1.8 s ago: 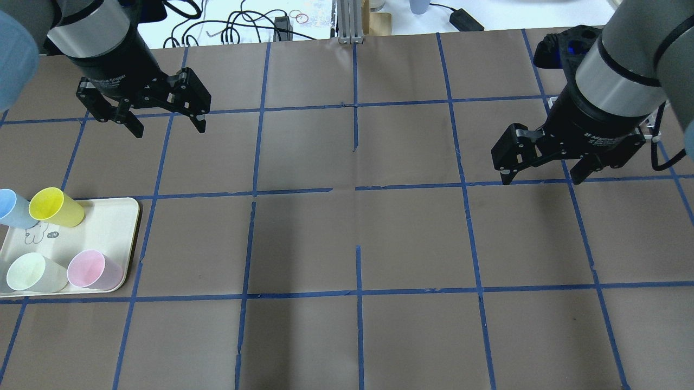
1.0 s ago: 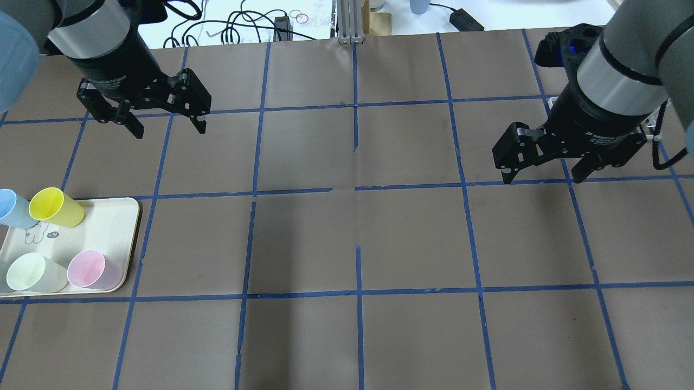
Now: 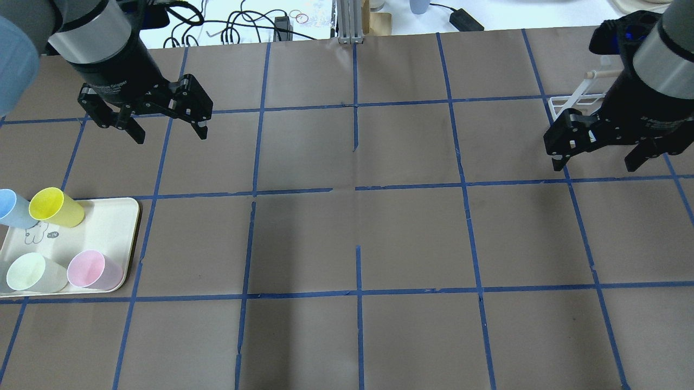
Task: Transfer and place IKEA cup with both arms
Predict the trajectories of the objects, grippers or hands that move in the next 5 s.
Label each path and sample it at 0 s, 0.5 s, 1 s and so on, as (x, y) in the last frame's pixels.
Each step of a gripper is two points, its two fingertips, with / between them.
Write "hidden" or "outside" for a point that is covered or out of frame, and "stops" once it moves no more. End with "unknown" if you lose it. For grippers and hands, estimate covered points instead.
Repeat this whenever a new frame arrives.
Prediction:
light blue cup: hidden hidden hidden (608, 120) (608, 120) (608, 120) (608, 120) (607, 119) (612, 116) (625, 107) (629, 100)
robot's right gripper: (559, 164)/(627, 164) (605, 141)/(668, 140) (628, 120)/(683, 117) (624, 111)/(673, 104) (615, 113)/(661, 105) (608, 115)/(651, 107) (601, 114)/(642, 106) (601, 114)/(639, 107) (606, 111)/(635, 106) (616, 100)/(647, 94) (637, 89)/(672, 82)

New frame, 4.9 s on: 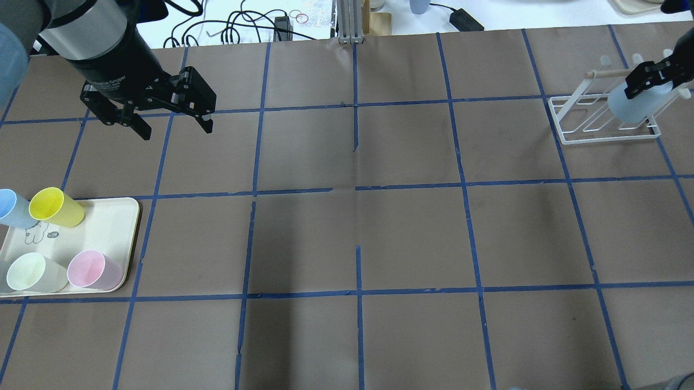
light blue cup: (637, 100) (590, 104) (529, 104) (433, 93) (344, 82) (330, 71) (317, 61) stops
robot's left gripper: (152, 135)/(208, 129) (161, 131)/(215, 121) (156, 142)/(196, 117) (197, 148)/(205, 105) (245, 145)/(239, 97) (279, 127)/(268, 76) (297, 123)/(285, 72) (305, 112)/(295, 72) (311, 103)/(301, 64) (312, 90)/(308, 75) (310, 83)/(310, 81)
robot's right gripper: (633, 91)/(667, 84) (619, 88)/(657, 80) (515, 103)/(551, 101) (403, 96)/(435, 107) (340, 59)/(365, 91) (324, 37)/(338, 82) (323, 37)/(335, 83) stops

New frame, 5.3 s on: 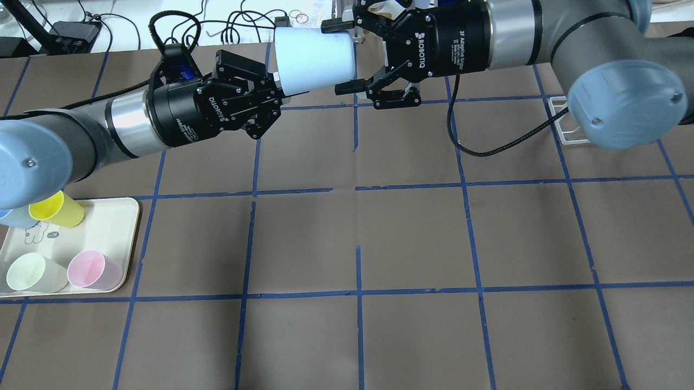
light blue cup: (314, 61) (310, 71) (259, 120) (162, 180) (111, 191) (97, 192) (98, 195) (108, 198) (110, 201) stops
robot's left gripper: (310, 82)/(310, 80) (305, 89)/(305, 88) (242, 146)/(242, 145) (141, 192)/(142, 191) (87, 184)/(88, 184) (73, 189)/(74, 189) (85, 193)/(86, 192) (92, 195)/(93, 195) (94, 197)/(95, 197) (88, 198)/(100, 197) (71, 179)/(97, 178)
robot's right gripper: (327, 20)/(342, 89) outside/(402, 59) (451, 35)/(468, 92) (480, 102)/(523, 140) (499, 143)/(560, 158) (499, 152)/(562, 160) stops

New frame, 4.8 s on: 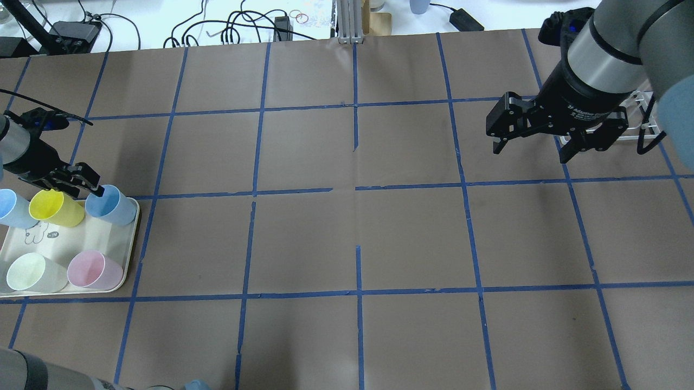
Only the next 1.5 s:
robot's left gripper: (78, 192)/(100, 191) (89, 145)/(120, 142) (137, 104)/(188, 98) (140, 103)/(198, 100)

